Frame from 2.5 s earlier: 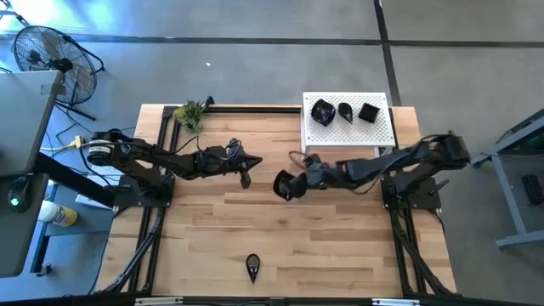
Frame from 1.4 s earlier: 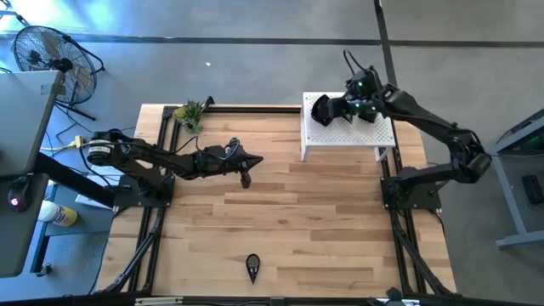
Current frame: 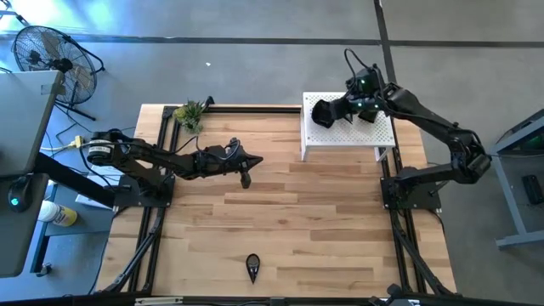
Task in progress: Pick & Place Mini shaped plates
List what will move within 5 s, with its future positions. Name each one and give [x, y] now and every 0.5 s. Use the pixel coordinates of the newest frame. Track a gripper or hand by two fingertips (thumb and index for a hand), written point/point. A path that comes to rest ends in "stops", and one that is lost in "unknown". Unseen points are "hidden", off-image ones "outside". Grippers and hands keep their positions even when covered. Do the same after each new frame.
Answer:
black teardrop mini plate: [252, 267] [252, 267] [252, 267] [252, 267] [252, 267] [252, 267] [252, 268] [260, 256] [287, 214] [300, 193] [301, 191]
robot's left gripper: [263, 158]/[263, 158] [264, 164]/[264, 164] [265, 181]/[265, 182] [251, 223]/[250, 224] [243, 252]/[245, 259] [245, 260]/[250, 265] [248, 262]/[249, 263] [254, 253]/[254, 253] [291, 210]/[291, 210] [298, 197]/[298, 197] [297, 197]/[297, 198]
robot's right gripper: [333, 105]/[333, 105] [331, 104]/[336, 102] [324, 135]/[324, 135] [316, 168]/[316, 168] [318, 182]/[318, 182] [320, 191]/[320, 191] [321, 192]/[321, 192] [321, 192]/[321, 192] [331, 191]/[331, 191] stops

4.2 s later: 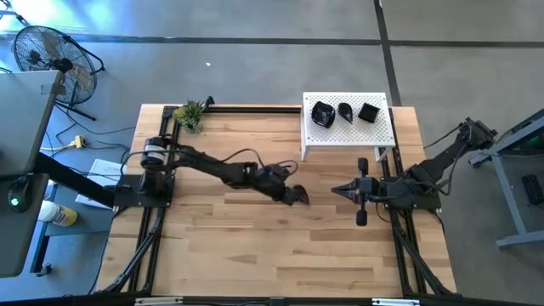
robot's left gripper: [297, 200]/[297, 200] [296, 196]/[296, 196] [292, 193]/[292, 193] [268, 169]/[268, 169] [263, 168]/[263, 168] stops
robot's right gripper: [332, 191]/[332, 191] [332, 191]/[332, 191] [323, 186]/[323, 186] [301, 183]/[301, 181] [299, 181]/[298, 177] [298, 182]/[297, 179] [298, 183]/[297, 179] [296, 182]/[294, 178] [297, 187]/[295, 183] stops

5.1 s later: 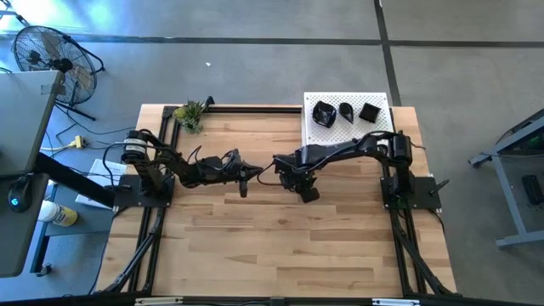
black teardrop mini plate: hidden hidden [302, 178] [325, 127] [352, 100] [344, 104] [345, 108] stops
robot's left gripper: [263, 169]/[263, 169] [263, 169]/[263, 169] [263, 169]/[263, 169] [263, 170]/[263, 170] [266, 173]/[266, 173] [266, 173]/[266, 173] [266, 173]/[266, 173] [265, 175]/[265, 175] [255, 170]/[255, 170] [246, 163]/[246, 163] [235, 162]/[235, 162]
robot's right gripper: [300, 187]/[298, 182] [299, 186]/[299, 186] [295, 185]/[295, 185] [331, 118]/[331, 118] [357, 99]/[357, 99] [351, 104]/[351, 104] [350, 104]/[353, 103] [341, 98]/[341, 98] [323, 142]/[323, 142] [332, 168]/[332, 168] [344, 168]/[344, 168]

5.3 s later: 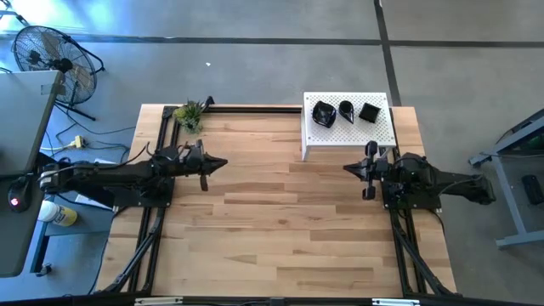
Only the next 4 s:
human hand: outside outside outside outside outside [31, 207]/[20, 190] [34, 198]/[25, 178] stops
robot's left gripper: [228, 162]/[228, 162] [214, 152]/[214, 152] [215, 156]/[215, 156] stops
robot's right gripper: [344, 167]/[344, 167] [344, 159]/[344, 159] [347, 149]/[347, 148] stops

